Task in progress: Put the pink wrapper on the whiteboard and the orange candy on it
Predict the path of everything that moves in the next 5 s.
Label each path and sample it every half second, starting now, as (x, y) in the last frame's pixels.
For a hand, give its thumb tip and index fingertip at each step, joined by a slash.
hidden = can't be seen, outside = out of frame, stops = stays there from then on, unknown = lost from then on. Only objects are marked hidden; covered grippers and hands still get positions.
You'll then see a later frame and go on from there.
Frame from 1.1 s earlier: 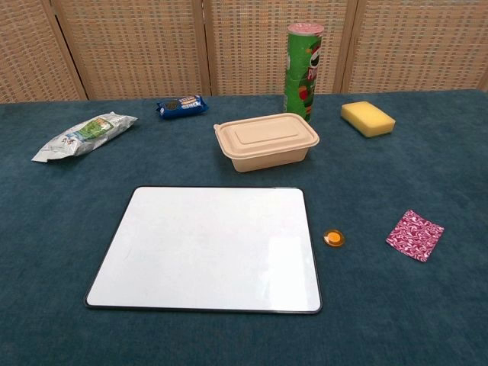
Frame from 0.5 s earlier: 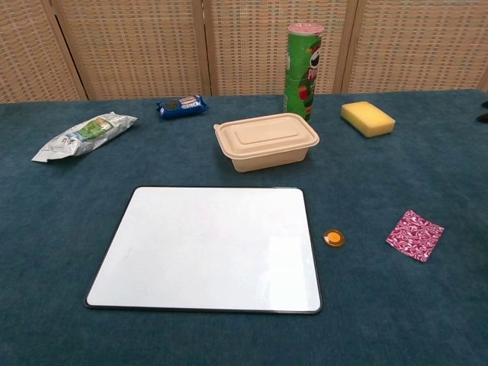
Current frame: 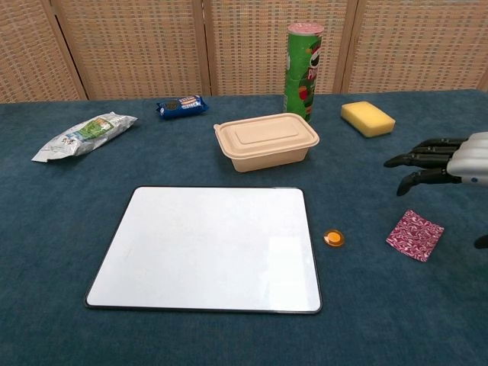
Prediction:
pink patterned wrapper: (415, 236) (415, 236) (415, 236) (418, 237) (422, 241) (408, 234) (363, 218) (303, 217) (264, 231) (256, 234) (256, 234)
silver and black robot hand: (476, 245)/(399, 194) (458, 247)/(391, 209) (449, 249)/(387, 216) (445, 253)/(393, 226) (438, 254)/(400, 233) (423, 244)/(391, 224) (377, 226)/(349, 207) (318, 221)/(282, 191) (283, 225)/(222, 165) (302, 224)/(259, 177) (326, 236)/(311, 214)

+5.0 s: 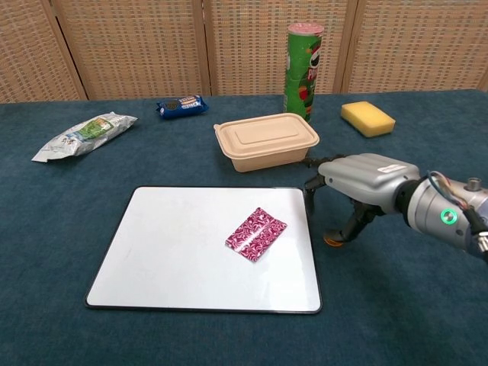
round orange candy: (334, 238) (334, 238) (334, 238) (334, 238) (334, 238) (331, 237) (307, 226) (276, 229) (263, 231) (258, 230) (256, 234)
silver and black robot hand: (326, 236)/(311, 214) (326, 245)/(313, 227) (334, 250)/(318, 230) (338, 249)/(325, 230) (339, 249)/(326, 231) (337, 247)/(324, 230) (312, 238)/(300, 219) (282, 240)/(270, 221) (268, 242)/(257, 223) (263, 242)/(247, 213) (266, 231)/(239, 182)

